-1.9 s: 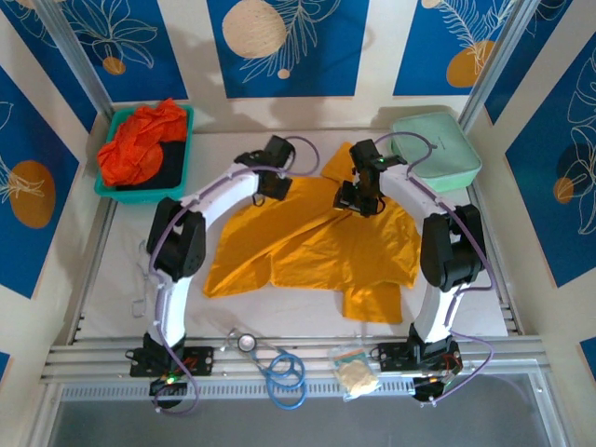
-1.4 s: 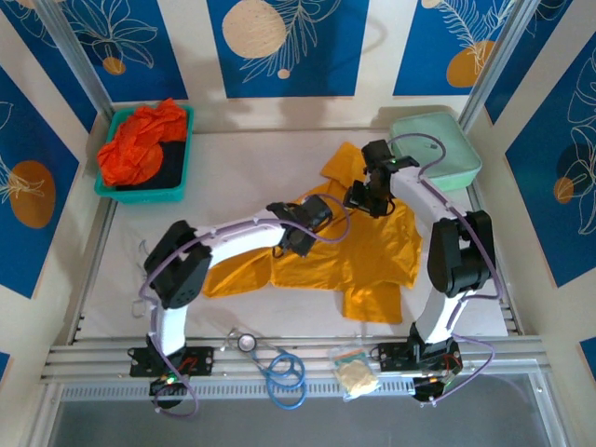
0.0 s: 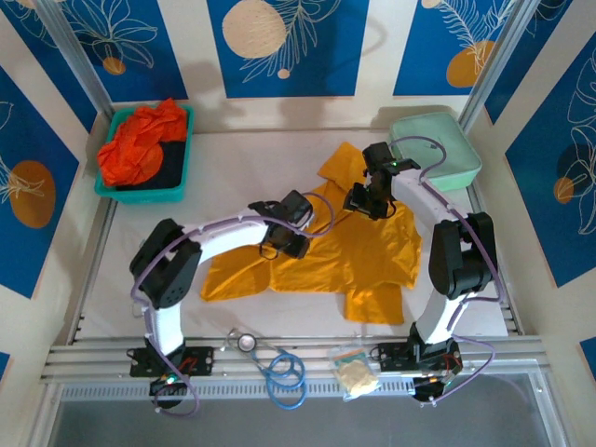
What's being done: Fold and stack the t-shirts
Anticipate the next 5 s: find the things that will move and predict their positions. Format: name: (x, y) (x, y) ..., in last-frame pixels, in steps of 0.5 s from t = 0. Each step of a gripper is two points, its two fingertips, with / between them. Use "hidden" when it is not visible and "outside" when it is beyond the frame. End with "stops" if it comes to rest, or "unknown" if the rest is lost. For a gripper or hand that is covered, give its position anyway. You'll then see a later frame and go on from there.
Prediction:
yellow-orange t-shirt: (326, 244) (326, 244) (326, 244) (326, 244) (326, 244) (323, 241) (316, 233) (306, 222) (303, 222) stops
robot's left gripper: (291, 246)/(301, 251) (291, 236)/(307, 246) (287, 248)/(301, 262) (292, 248)/(305, 265) (293, 244)/(305, 258) (297, 245)/(298, 245) (242, 162)/(243, 162) (213, 140)/(221, 145) (195, 134)/(223, 148) (211, 228)/(232, 231) (201, 248)/(223, 247)
robot's right gripper: (350, 210)/(363, 215) (349, 213)/(362, 218) (350, 216)/(363, 220) (352, 214)/(365, 218) (352, 214)/(365, 218) (352, 214)/(365, 218) (351, 214)/(364, 218) (341, 224)/(354, 228) (338, 222)/(351, 226) (356, 210)/(367, 214) (336, 201)/(346, 204)

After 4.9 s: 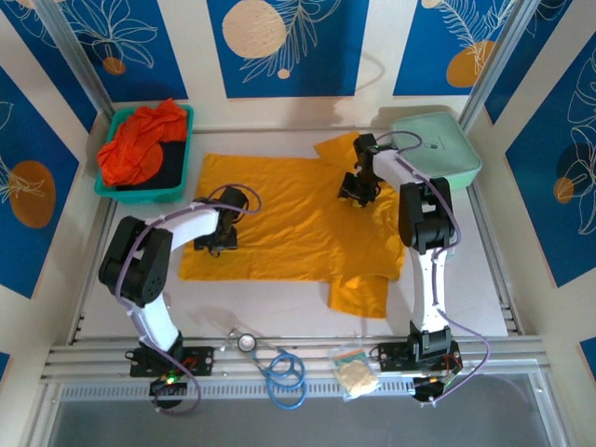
yellow-orange t-shirt: (299, 222) (294, 222) (296, 222) (297, 222) (298, 220) (298, 216) (299, 211) (299, 206) stops
robot's left gripper: (203, 246)/(224, 245) (200, 245)/(224, 244) (198, 239)/(226, 239) (193, 238)/(222, 238) (197, 245)/(225, 245) (196, 239)/(224, 239) (203, 257)/(220, 257) (203, 240)/(220, 240) (202, 227)/(218, 228) (215, 185)/(232, 185) (225, 191)/(239, 192)
robot's right gripper: (343, 202)/(353, 205) (329, 199)/(340, 203) (376, 207)/(387, 213) (378, 239)/(389, 244) (379, 224)/(392, 229) (384, 216)/(398, 221) (377, 247)/(388, 249) (377, 233)/(385, 234) (380, 216)/(388, 217) (364, 179)/(373, 181) (358, 181)/(365, 182)

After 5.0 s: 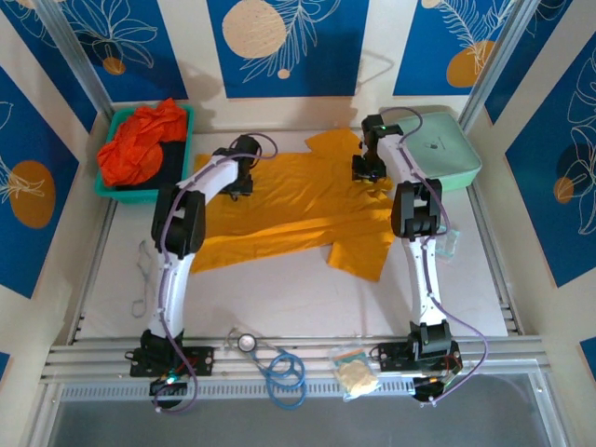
yellow-orange t-shirt: (298, 206) (302, 224) (308, 233) stops
robot's left gripper: (225, 192)/(239, 193) (225, 213)/(239, 214) (234, 219)/(247, 219) (227, 226)/(242, 227) (205, 173)/(221, 174) (206, 182)/(221, 183) (205, 172)/(221, 173) (213, 182)/(227, 183) (211, 177)/(224, 178) (220, 173)/(231, 175) (227, 176)/(228, 176)
robot's right gripper: (359, 182)/(365, 183) (370, 203)/(376, 203) (383, 215)/(388, 215) (385, 219)/(390, 220) (392, 203)/(398, 205) (359, 202)/(363, 203) (355, 205)/(359, 207) (361, 209)/(366, 211) (361, 214)/(365, 215) stops

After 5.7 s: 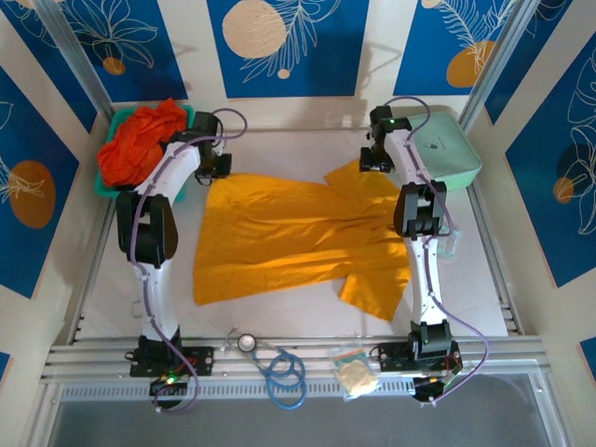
yellow-orange t-shirt: (308, 235) (309, 238) (309, 239) (309, 239) (309, 239) (309, 239) (309, 239) (307, 227) (309, 198) (328, 190) (318, 216)
robot's left gripper: (222, 175)/(223, 175) (222, 187)/(223, 187) (220, 194)/(220, 194) (221, 193)/(222, 193) (222, 193)/(223, 192) (224, 193)/(224, 193) (225, 195)/(226, 195) (224, 169)/(224, 169) (187, 129)/(188, 129) (98, 157)/(99, 157) (12, 218)/(13, 218)
robot's right gripper: (366, 171)/(378, 171) (367, 201)/(374, 201) (365, 170)/(375, 171) (362, 171)/(373, 170) (365, 165)/(378, 163) (366, 165)/(375, 164) (367, 167)/(367, 167) (374, 153)/(374, 153) (418, 104)/(418, 104) (526, 136)/(526, 136) (586, 193)/(586, 193)

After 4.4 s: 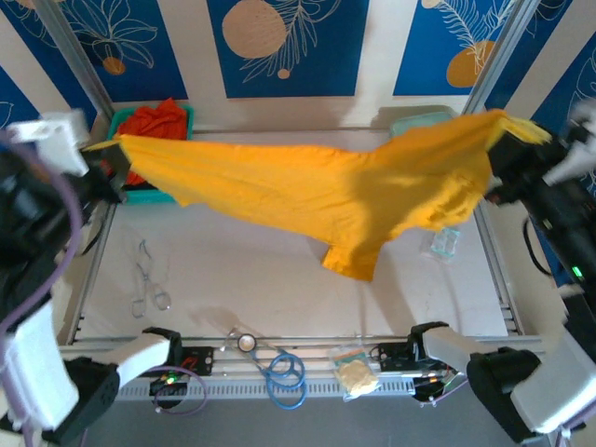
yellow-orange t-shirt: (330, 185) (320, 211) (310, 237) (301, 263) (302, 248) (304, 233) (306, 223) (306, 227) (306, 232) stops
robot's left gripper: (122, 142)/(123, 142) (7, 222)/(8, 222) (81, 160)/(82, 160) (195, 175)/(196, 175) (217, 159)/(218, 159) (203, 159)/(204, 159) (207, 163)/(208, 163) (207, 171)/(208, 171) (203, 180)/(204, 180) (196, 185)/(209, 186) (194, 155)/(214, 157)
robot's right gripper: (500, 117)/(501, 117) (586, 194)/(586, 194) (489, 114)/(489, 114) (389, 129)/(389, 129) (380, 120)/(381, 120) (382, 136)/(382, 136) (389, 151)/(389, 151) (390, 175)/(390, 175) (392, 197)/(392, 197) (389, 215)/(391, 215) (379, 216)/(396, 219)

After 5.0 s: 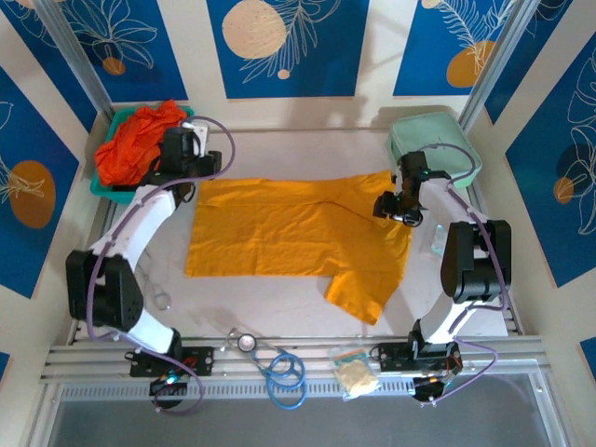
robot's left gripper: (195, 155)/(214, 157) (188, 187)/(211, 187) (184, 205)/(207, 205) (186, 207)/(208, 206) (188, 207)/(209, 205) (189, 211)/(211, 210) (188, 215)/(213, 212) (185, 249)/(200, 242) (178, 272)/(191, 262) (182, 278)/(193, 270) (187, 277)/(187, 276)
robot's right gripper: (380, 216)/(396, 220) (350, 184)/(361, 184) (344, 184)/(354, 184) (345, 189)/(352, 189) (349, 190)/(349, 190) (338, 212)/(338, 212) (336, 208)/(346, 210) (356, 190)/(369, 192) (359, 205)/(371, 207) (361, 203)/(373, 206) (364, 197)/(376, 198)

